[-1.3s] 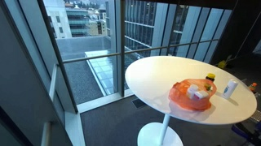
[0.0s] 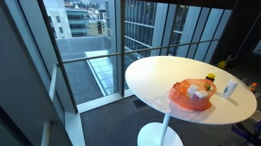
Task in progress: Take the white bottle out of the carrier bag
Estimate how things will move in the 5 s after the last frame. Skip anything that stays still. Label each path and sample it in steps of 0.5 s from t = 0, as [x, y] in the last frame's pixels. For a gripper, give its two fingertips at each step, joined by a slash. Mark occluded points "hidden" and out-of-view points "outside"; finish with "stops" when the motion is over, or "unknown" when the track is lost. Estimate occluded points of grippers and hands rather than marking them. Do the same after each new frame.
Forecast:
black robot gripper: outside outside outside outside outside [234, 29]/[250, 34] [213, 48]/[228, 52] [197, 66]/[212, 67] [191, 79]/[206, 78] [190, 86]/[204, 85] [189, 90]/[202, 88]

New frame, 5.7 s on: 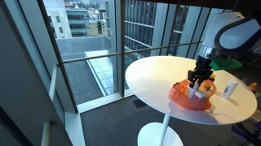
white pill bottle with label: [192, 90] [196, 78] [208, 67] [220, 72] [230, 77] [229, 80] [226, 83] [220, 85] [215, 87] [212, 87] [210, 88]
black robot gripper: [191, 87]/[199, 86] [197, 72]/[204, 71] [208, 61]/[217, 61] [221, 66]/[230, 66] [230, 71]/[240, 71] [229, 75]/[238, 76] [225, 78]/[234, 79] [219, 80]/[229, 81] [214, 79]/[224, 81] [208, 78]/[222, 80] [206, 74]/[222, 76]

